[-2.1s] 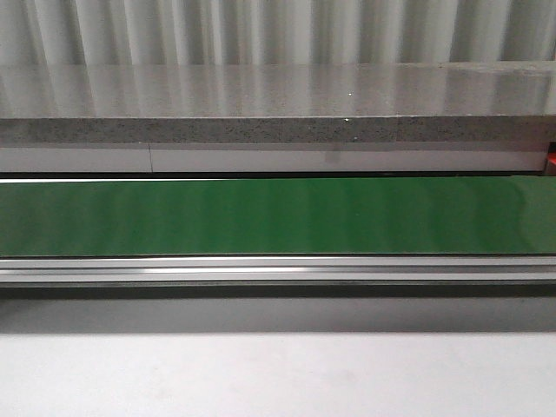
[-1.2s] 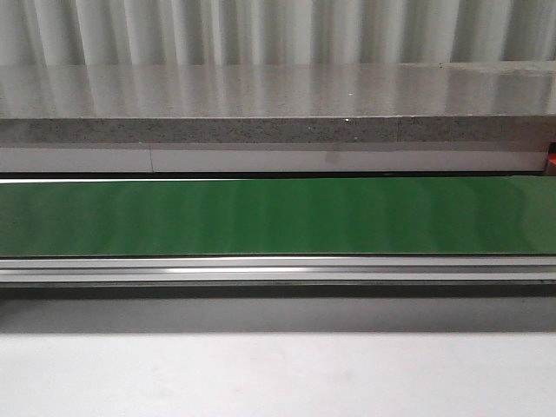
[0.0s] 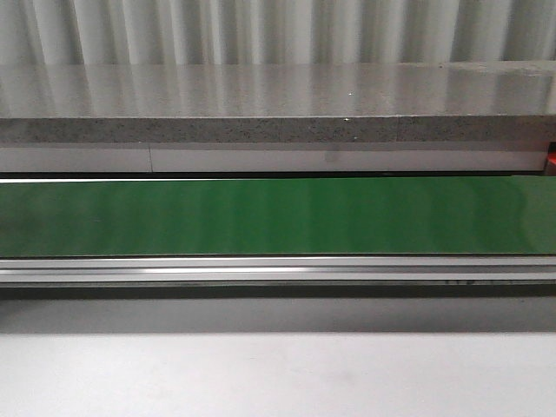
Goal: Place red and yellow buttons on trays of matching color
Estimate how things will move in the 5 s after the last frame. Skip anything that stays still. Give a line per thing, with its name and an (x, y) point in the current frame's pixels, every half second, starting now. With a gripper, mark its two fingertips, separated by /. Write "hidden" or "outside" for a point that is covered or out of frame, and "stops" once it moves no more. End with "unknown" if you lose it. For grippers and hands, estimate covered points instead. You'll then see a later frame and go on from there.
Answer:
red mushroom push button: hidden hidden hidden (0, 184) (13, 184) (35, 183) (64, 182) (98, 182) (134, 182) (171, 181) (207, 181)

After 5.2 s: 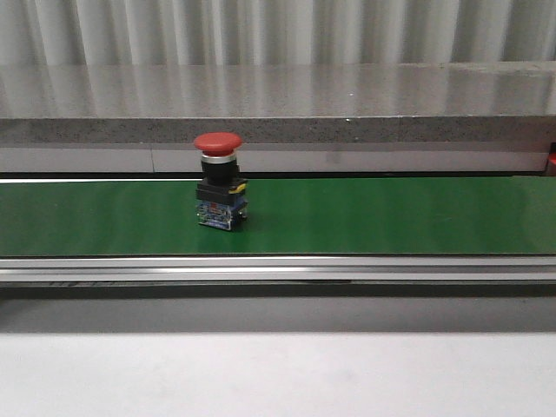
red mushroom push button: (221, 181) (255, 180) (289, 180) (324, 180) (360, 180) (396, 179) (432, 179) (468, 178) (504, 178) (540, 178) (554, 178)

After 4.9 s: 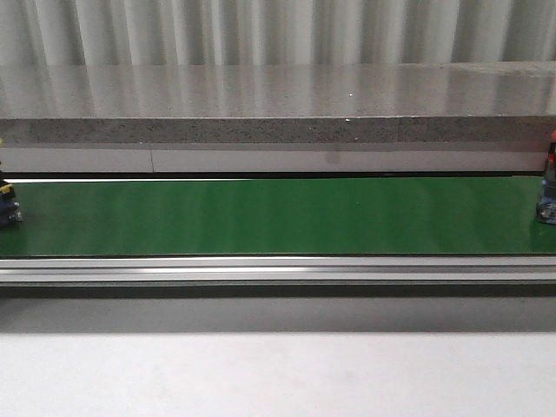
yellow mushroom push button: (0, 183) (19, 182) (53, 182) (86, 182) (120, 182) (155, 181) (189, 181) (227, 181) (262, 181) (297, 180) (333, 180)
robot's right gripper: outside outside outside outside outside outside outside outside outside (533, 84)/outside (414, 147)/(471, 133)

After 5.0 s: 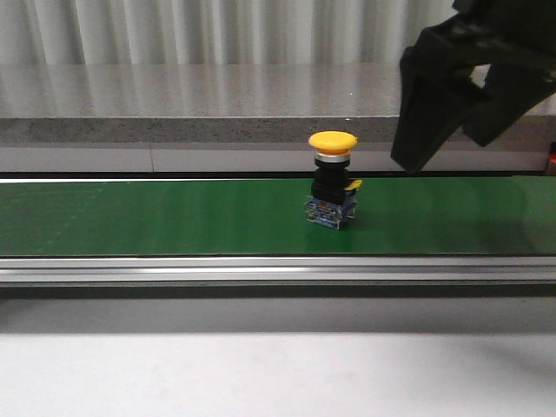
yellow mushroom push button: (333, 180) (367, 179) (417, 151) (460, 108) hidden hidden hidden hidden hidden hidden hidden
robot's right gripper: (414, 147)/(471, 133) (344, 150)/(398, 135) (368, 158)/(397, 152) (525, 49)/outside outside outside outside outside outside outside outside

